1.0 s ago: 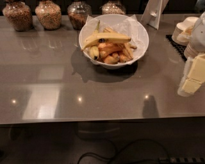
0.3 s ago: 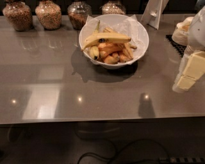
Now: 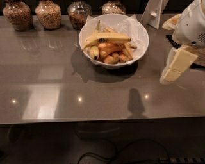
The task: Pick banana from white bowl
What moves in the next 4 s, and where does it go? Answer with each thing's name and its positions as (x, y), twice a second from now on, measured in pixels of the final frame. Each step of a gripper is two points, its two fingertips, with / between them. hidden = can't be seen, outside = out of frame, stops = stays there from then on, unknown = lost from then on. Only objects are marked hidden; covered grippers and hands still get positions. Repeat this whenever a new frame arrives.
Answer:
robot gripper: (164, 81)/(164, 27) (141, 69)/(142, 17) (125, 60)/(126, 13) (113, 52)/(113, 12) (107, 43)/(107, 20) (108, 45)/(107, 23) (108, 46)/(107, 27) (108, 45)/(107, 29) (109, 44)/(108, 31)

